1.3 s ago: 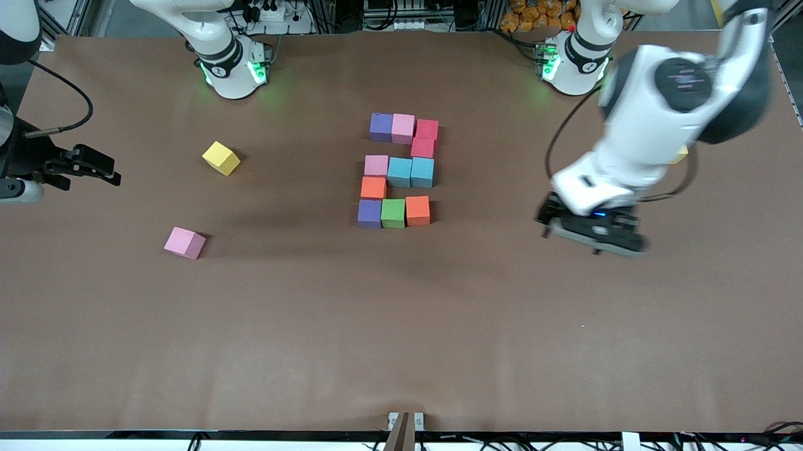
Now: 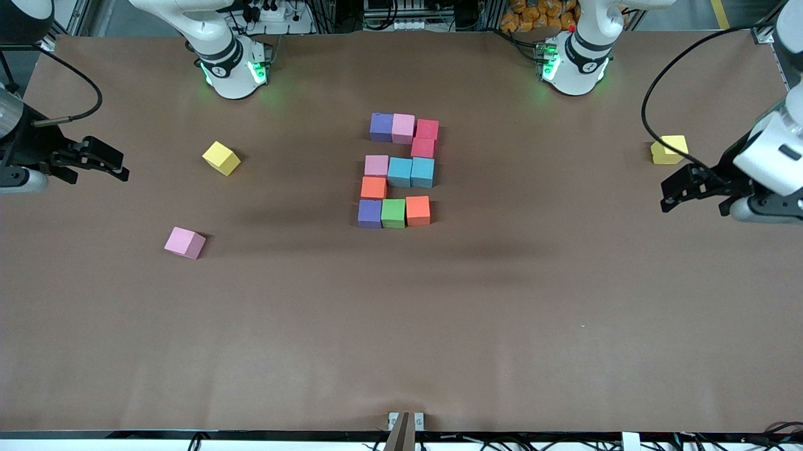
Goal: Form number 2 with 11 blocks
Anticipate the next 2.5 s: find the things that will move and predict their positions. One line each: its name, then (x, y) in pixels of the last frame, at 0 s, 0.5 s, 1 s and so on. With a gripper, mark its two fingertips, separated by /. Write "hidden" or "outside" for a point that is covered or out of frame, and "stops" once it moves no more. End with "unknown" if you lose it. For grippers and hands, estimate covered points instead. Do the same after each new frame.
robot's left gripper: (665, 209)/(718, 212) (667, 196)/(719, 198) (670, 182)/(724, 183) (670, 175)/(726, 176) (662, 161)/(719, 163) (660, 154)/(716, 155)

